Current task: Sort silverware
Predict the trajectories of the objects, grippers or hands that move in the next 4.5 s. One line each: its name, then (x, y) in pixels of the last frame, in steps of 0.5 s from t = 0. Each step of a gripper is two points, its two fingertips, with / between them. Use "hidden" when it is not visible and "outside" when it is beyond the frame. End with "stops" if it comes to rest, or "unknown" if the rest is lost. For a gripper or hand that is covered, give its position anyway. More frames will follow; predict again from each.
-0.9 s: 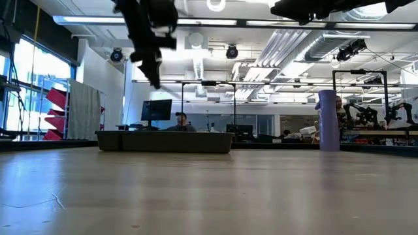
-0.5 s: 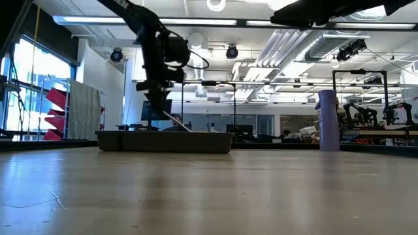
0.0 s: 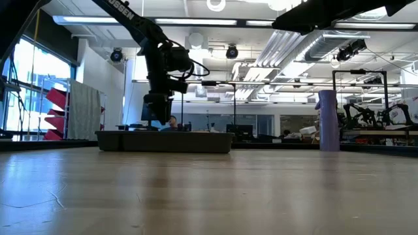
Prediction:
robot's left gripper: (166, 122)/(164, 125) (166, 75)/(167, 71) (141, 32)/(139, 19) (134, 63)/(132, 53) (131, 72)/(129, 62) (113, 37)/(107, 24) (112, 39)/(105, 25) (110, 39)/(101, 28) (107, 36)/(97, 26) (107, 36)/(97, 27)
robot's right gripper: (276, 21)/(273, 26) (310, 27)/(304, 34) (321, 56)/(317, 64) (312, 72)/(312, 78) (314, 76)/(314, 82) (320, 56)/(318, 63) (315, 85)/(317, 84) (318, 98)/(319, 91) stops

